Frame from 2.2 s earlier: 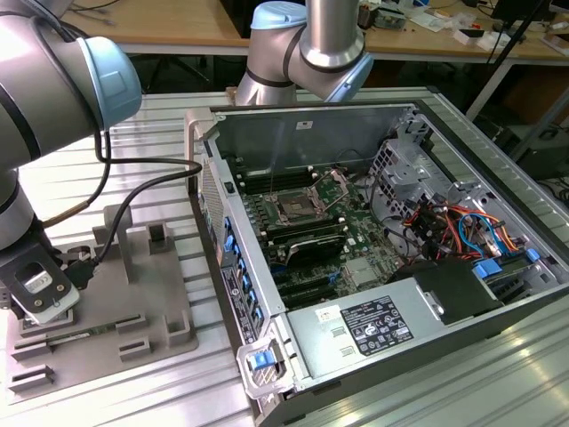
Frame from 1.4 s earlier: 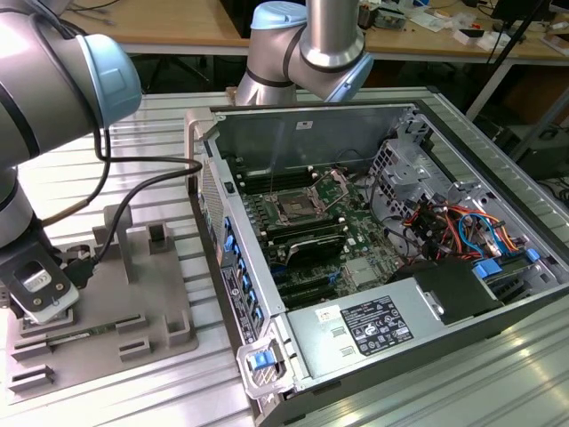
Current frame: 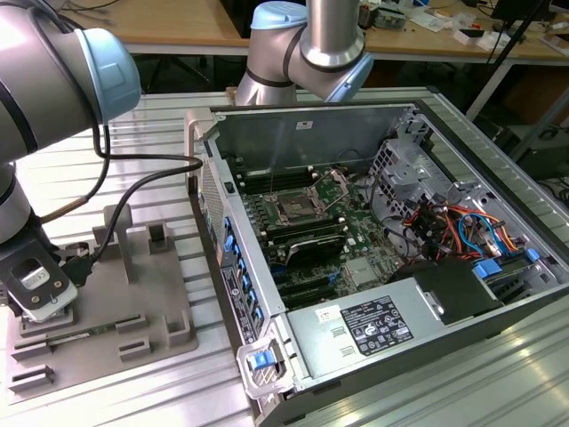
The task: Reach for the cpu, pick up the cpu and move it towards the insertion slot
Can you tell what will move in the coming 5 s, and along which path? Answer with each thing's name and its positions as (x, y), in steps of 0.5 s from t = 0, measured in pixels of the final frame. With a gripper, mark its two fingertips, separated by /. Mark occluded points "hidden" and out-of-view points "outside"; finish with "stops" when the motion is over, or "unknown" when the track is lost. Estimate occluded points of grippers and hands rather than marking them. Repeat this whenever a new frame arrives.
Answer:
square silver CPU: (44, 312) (44, 311) (43, 309) (41, 306) (40, 304) (38, 301) (36, 298) (35, 296) stops
gripper: (69, 299)/(29, 308) (68, 298)/(28, 307) (67, 296)/(27, 306) (66, 294)/(25, 304) (65, 293)/(24, 302) (64, 291)/(22, 300) (63, 289)/(21, 298) stops

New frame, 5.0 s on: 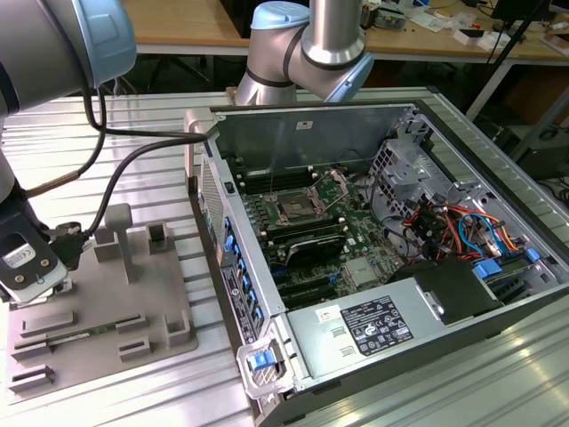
square silver CPU: (33, 294) (32, 292) (31, 291) (31, 290) (30, 289) (29, 288) (28, 287) (27, 286) stops
gripper: (60, 285)/(18, 295) (60, 284)/(17, 294) (58, 282)/(15, 292) (58, 282)/(15, 291) (58, 281)/(14, 291) (57, 280)/(13, 290) (57, 279)/(13, 289) (56, 278)/(12, 288) stops

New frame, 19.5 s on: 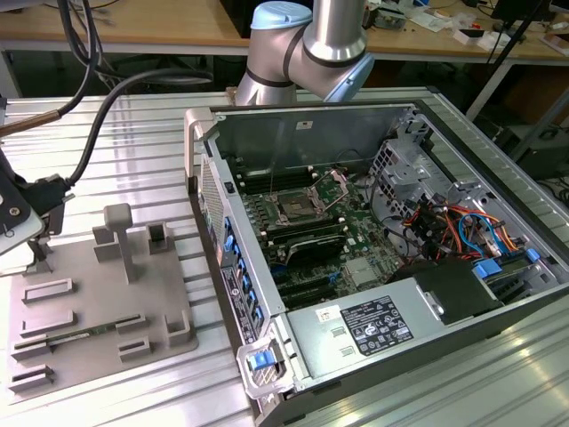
square silver CPU: (10, 261) (9, 259) (9, 258) (8, 257) (8, 257) (7, 255) (7, 254) stops

